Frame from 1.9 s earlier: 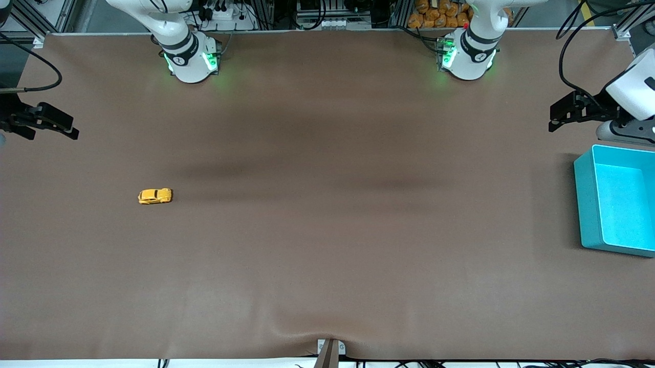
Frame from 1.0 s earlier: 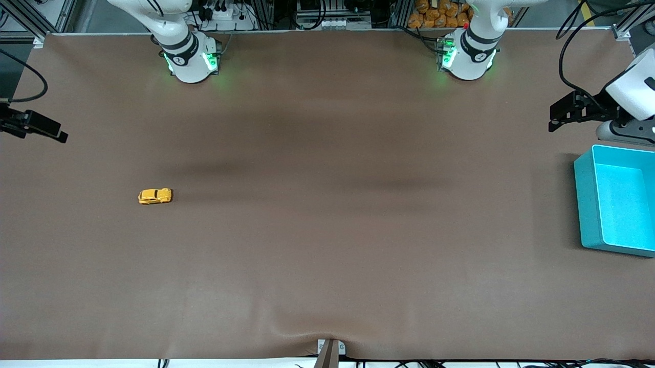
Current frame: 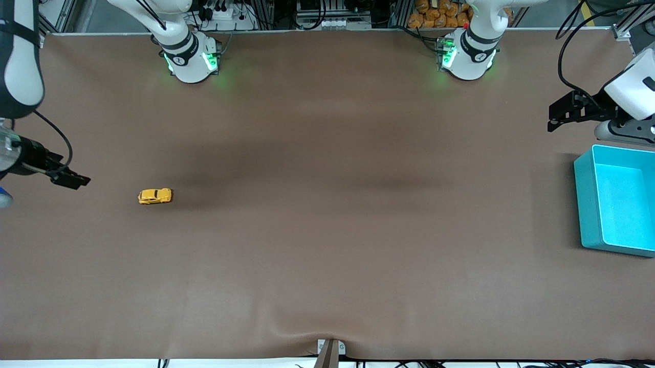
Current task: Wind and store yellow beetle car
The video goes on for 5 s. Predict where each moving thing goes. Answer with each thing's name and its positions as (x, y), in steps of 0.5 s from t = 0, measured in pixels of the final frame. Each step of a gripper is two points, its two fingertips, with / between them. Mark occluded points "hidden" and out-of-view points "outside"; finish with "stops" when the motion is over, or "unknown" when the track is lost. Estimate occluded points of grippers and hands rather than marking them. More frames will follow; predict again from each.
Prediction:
robot's right gripper: (62, 160)/(87, 181) (82, 165)/(95, 193) (105, 168)/(110, 198) (123, 172)/(124, 201) (135, 179)/(133, 207) (144, 183)/(142, 209) (149, 181)/(147, 206) (151, 183)/(149, 205) (151, 183)/(150, 204) (153, 184)/(152, 201) (152, 188)/(151, 199)

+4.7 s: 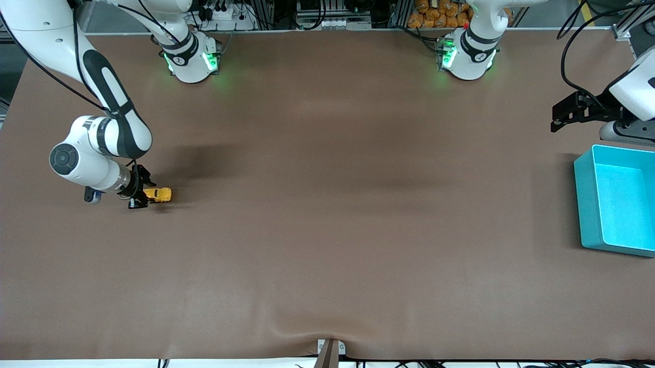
yellow beetle toy car: (156, 195) (155, 194) (153, 194) (146, 194) (137, 194) (127, 195) (120, 195) (110, 196) (117, 196) (173, 192) (228, 188)
robot's right gripper: (153, 185)/(152, 200) (152, 188)/(151, 199) (152, 188)/(150, 199) (146, 188)/(144, 199) (133, 189)/(131, 200) (124, 189)/(121, 200) (118, 189)/(116, 200) (105, 190)/(103, 201) (103, 191)/(101, 201) (106, 189)/(104, 204) (85, 187)/(83, 214)

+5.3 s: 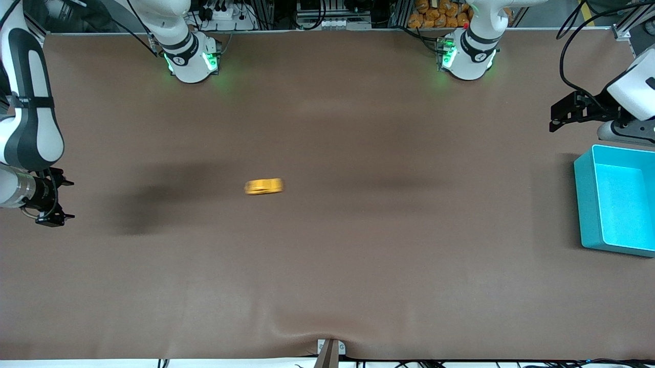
yellow beetle toy car: (264, 186) (413, 168) (480, 156) (535, 144) (590, 132) (597, 131) (597, 131) hidden hidden (597, 131) (597, 131)
robot's left gripper: (551, 130)/(595, 137) (551, 130)/(595, 137) (551, 130)/(595, 137) (550, 130)/(594, 137) (552, 135)/(596, 141) (578, 146)/(616, 141) (586, 138)/(616, 125) (574, 138)/(597, 124) (587, 138)/(611, 124) (598, 137)/(622, 125) (597, 137)/(616, 123)
robot's right gripper: (70, 185)/(71, 216) (64, 178)/(70, 208) (59, 173)/(69, 202) (55, 170)/(69, 198) (52, 167)/(72, 192) (50, 168)/(78, 181) (51, 159)/(82, 166) (59, 151)/(93, 155) (50, 129)/(89, 130) stops

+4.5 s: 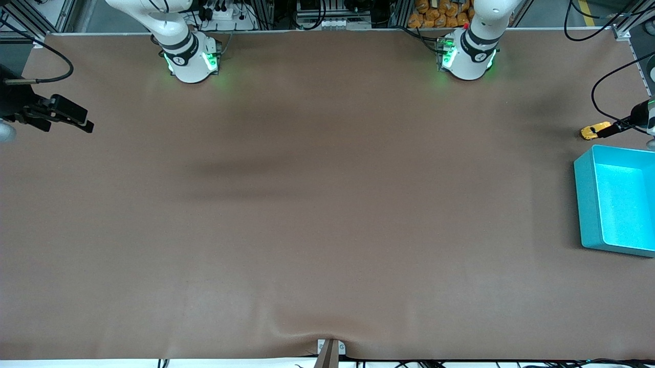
yellow beetle toy car: (597, 131) (597, 131) (597, 131) (597, 131) (597, 131) (597, 131) (597, 131) (597, 133) (597, 134) (605, 127) (623, 122)
robot's left gripper: (598, 137)/(622, 125) (597, 137)/(617, 123) (595, 139)/(605, 120) (605, 134)/(602, 113) (606, 136)/(600, 115) (605, 143)/(597, 121) (600, 146)/(593, 124) (595, 143)/(591, 131) (595, 143)/(591, 132) (604, 137)/(601, 125) (622, 127)/(621, 115)

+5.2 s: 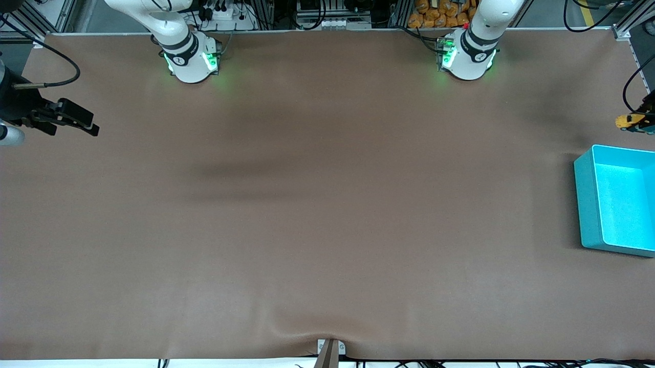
yellow beetle toy car: (631, 121) (642, 154) (642, 185) (637, 199) (629, 201) (624, 201) (620, 200) stops
robot's left gripper: (629, 132)/(630, 120) (641, 166)/(648, 155) (630, 191)/(644, 184) (620, 196)/(636, 195) (612, 197)/(629, 200) (613, 196)/(630, 199) (609, 194)/(625, 197) (612, 195)/(639, 199) (646, 194)/outside (629, 197)/outside (586, 189)/(627, 188)
robot's right gripper: (57, 132)/(96, 132) (43, 137)/(82, 138) stops

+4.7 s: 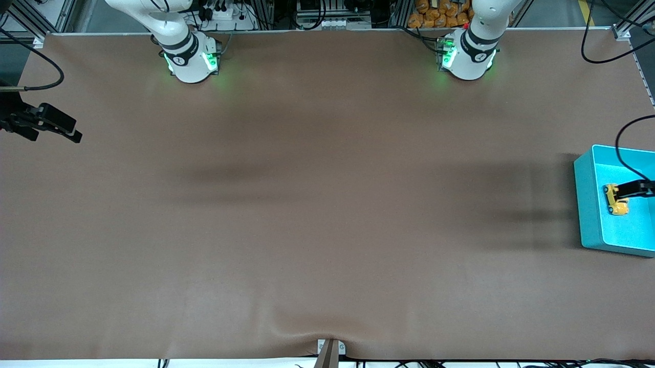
robot's left gripper: (614, 197)/(654, 198) (573, 179)/(615, 179) (546, 131)/(591, 132) (550, 121)/(594, 121) (552, 114)/(595, 114) (556, 109)/(601, 109) (562, 107)/(608, 108) (563, 107)/(610, 108) stops

